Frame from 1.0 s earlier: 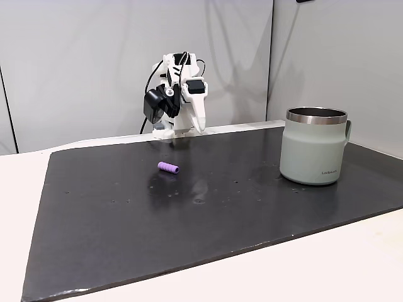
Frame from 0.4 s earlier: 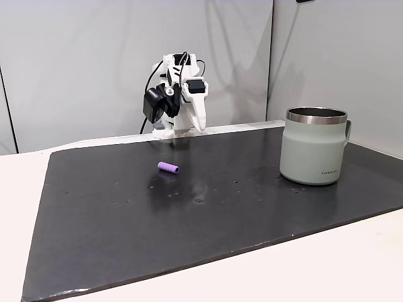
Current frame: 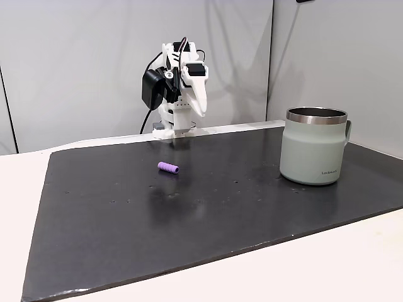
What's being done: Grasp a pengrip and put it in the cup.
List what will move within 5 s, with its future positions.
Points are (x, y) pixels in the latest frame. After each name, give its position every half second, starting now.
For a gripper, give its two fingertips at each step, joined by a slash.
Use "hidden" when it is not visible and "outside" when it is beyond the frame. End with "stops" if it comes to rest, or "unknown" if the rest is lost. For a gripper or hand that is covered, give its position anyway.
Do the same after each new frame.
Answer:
purple pen grip: (168, 167) (168, 167) (168, 167) (168, 167) (172, 163) (176, 158) (180, 154) (231, 95) (275, 79) (302, 88) (315, 93)
white robot gripper: (204, 113)/(203, 117) (190, 98)/(190, 101) (166, 108)/(181, 115) (163, 146)/(178, 142) (165, 155)/(178, 149) (170, 157)/(179, 151) (174, 158)/(180, 153) (229, 98)/(226, 98) (274, 81)/(266, 82) (305, 88)/(293, 91) (320, 91)/(305, 94)

